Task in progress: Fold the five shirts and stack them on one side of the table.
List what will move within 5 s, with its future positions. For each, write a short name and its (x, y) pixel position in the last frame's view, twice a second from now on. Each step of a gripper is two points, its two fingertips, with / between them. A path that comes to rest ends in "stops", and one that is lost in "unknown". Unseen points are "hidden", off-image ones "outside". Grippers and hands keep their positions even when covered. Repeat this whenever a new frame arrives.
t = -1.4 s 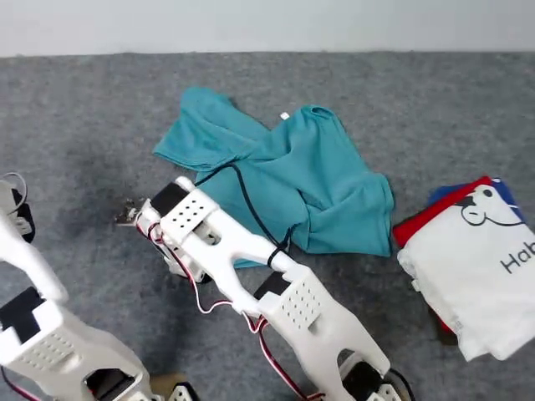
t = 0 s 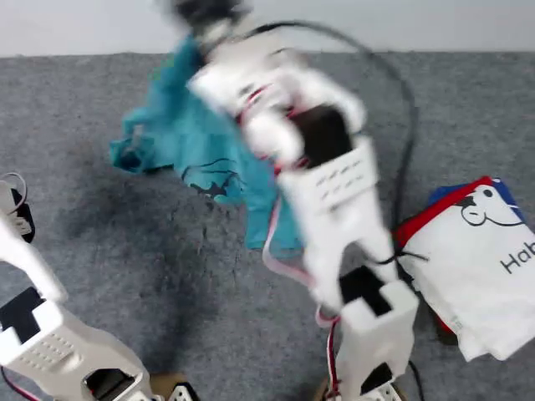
teal T-shirt: (216, 150) (242, 156) (269, 162) (290, 166) (293, 165) (300, 153) (306, 139) (269, 191) (243, 267) (247, 246) (250, 226)
left gripper: (30, 239)/(22, 242) (117, 238)/(105, 238) (204, 237)/(188, 235) (275, 240)/(257, 235) (276, 249)/(265, 242) (252, 196)/(246, 194) (185, 135)/(177, 130) (84, 152)/(70, 140) (48, 189)/(32, 173) (86, 167)/(72, 155) (124, 145)/(113, 137)
right gripper: (201, 55)/(209, 48) (281, 76)/(290, 71) (362, 97)/(370, 94) (426, 114)/(435, 113) (426, 115)/(435, 113) (431, 104)/(440, 102) (451, 44)/(465, 42) (454, 59)/(473, 55) (448, 201)/(467, 195) (422, 158)/(438, 153) (396, 115)/(409, 112)

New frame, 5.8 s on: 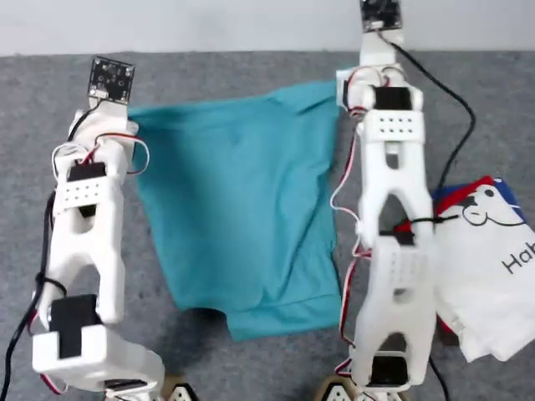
teal T-shirt: (244, 206) (239, 219) (237, 224) (237, 224) (239, 216) (242, 203) (251, 188) (269, 218) (267, 313) (269, 292) (273, 202)
left gripper: (131, 126)/(124, 124) (122, 137)/(114, 135) (118, 143)/(110, 140) (118, 144)/(111, 142) (115, 136)/(107, 133) (110, 120)/(101, 117) (95, 108)/(84, 103) (38, 161)/(30, 154) (0, 276)/(0, 267) (0, 253)/(0, 246) (76, 119)/(64, 113)
right gripper: (350, 90)/(359, 89) (340, 111)/(362, 106) (306, 124)/(332, 116) (286, 133)/(302, 127) (297, 113)/(309, 109) (317, 74)/(329, 70) (362, 42)/(377, 40) (482, 113)/(498, 115) (533, 288)/(533, 288) (533, 211)/(533, 211) (479, 78)/(499, 81)

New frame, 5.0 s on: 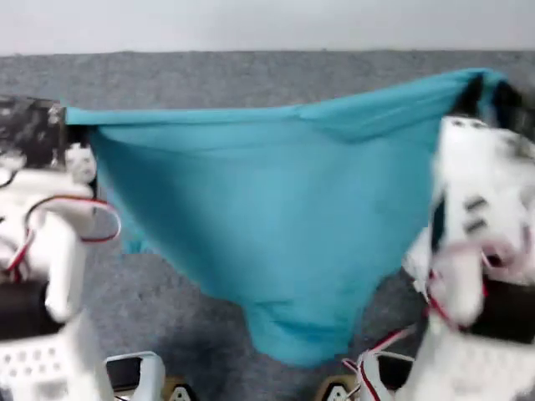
teal T-shirt: (273, 202) (266, 196) (260, 190) (262, 190) (264, 197) (263, 208) (267, 222) (267, 236) (264, 243) (262, 245) (256, 242)
left gripper: (76, 119)/(64, 113) (100, 108)/(89, 103) (123, 97)/(115, 93) (159, 81)/(151, 77) (185, 97)/(177, 94) (155, 124)/(148, 122) (143, 131)/(136, 130) (139, 157)/(132, 157) (133, 198)/(126, 200) (125, 211)/(118, 214) (102, 190)/(94, 190)
right gripper: (479, 78)/(499, 81) (426, 64)/(443, 64) (374, 50)/(387, 48) (353, 40)/(364, 37) (352, 49)/(362, 46) (357, 95)/(367, 92) (364, 164)/(373, 161) (366, 245)/(374, 241) (362, 292)/(370, 287) (360, 297)/(368, 292) (365, 243)/(374, 238)

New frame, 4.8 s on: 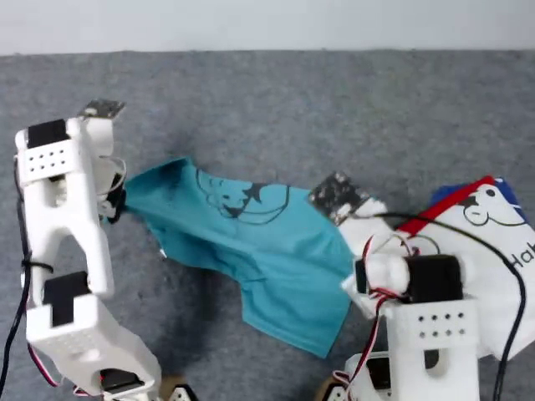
teal T-shirt: (262, 245) (247, 238) (286, 242) (278, 284) (270, 276) (263, 256) (256, 236) (256, 222) (258, 208) (260, 203) (261, 209)
left gripper: (121, 210)/(114, 213) (74, 161)/(64, 156) (15, 192)/(0, 185) (18, 226)/(2, 219) (36, 218)/(21, 212) (58, 200)/(45, 195) (80, 182)/(69, 177) (100, 157)/(90, 153) (120, 132)/(111, 128) (136, 118)/(128, 115) (148, 123)/(140, 120)
right gripper: (359, 288)/(368, 283) (373, 176)/(384, 170) (533, 206)/(533, 205) (533, 243)/(533, 243) (507, 207)/(512, 207) (472, 153)/(482, 153) (437, 99)/(453, 99) (411, 72)/(427, 70) (388, 50)/(402, 48) (374, 55)/(386, 52) (373, 98)/(383, 95)

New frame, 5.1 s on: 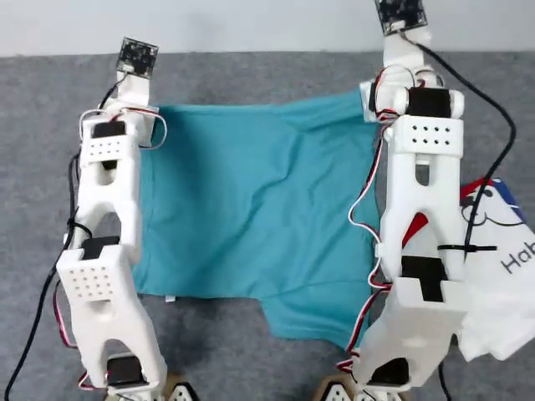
teal T-shirt: (261, 211) (261, 230) (261, 244) (261, 252) (262, 254) (263, 256) stops
left gripper: (150, 124)/(143, 121) (140, 155)/(133, 155) (130, 197)/(124, 200) (127, 233)/(120, 235) (127, 252)/(120, 254) (127, 271)/(120, 272) (125, 284)/(118, 283) (124, 289)/(116, 286) (127, 292)/(113, 286) (131, 295)/(108, 287) (135, 298)/(104, 288)
right gripper: (373, 107)/(382, 104) (374, 162)/(383, 158) (378, 210)/(386, 206) (374, 261)/(382, 256) (372, 279)/(380, 274) (370, 297)/(378, 292) (367, 306)/(375, 301) stops

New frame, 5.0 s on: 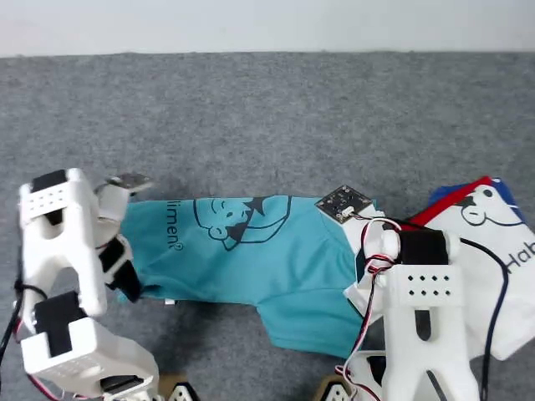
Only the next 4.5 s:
left gripper: (135, 298)/(104, 288) (139, 264)/(108, 257) (142, 230)/(113, 226) (142, 196)/(115, 195) (128, 164)/(102, 164) (125, 182)/(100, 180) (139, 254)/(119, 248) (140, 276)/(125, 269) stops
right gripper: (365, 307)/(374, 302) (360, 287)/(374, 279) (355, 266)/(374, 256) (351, 251)/(375, 239) (353, 261)/(377, 248) (351, 313)/(365, 293) (348, 341)/(351, 316) (347, 349)/(346, 329) (347, 348)/(345, 334) (347, 344)/(345, 336)

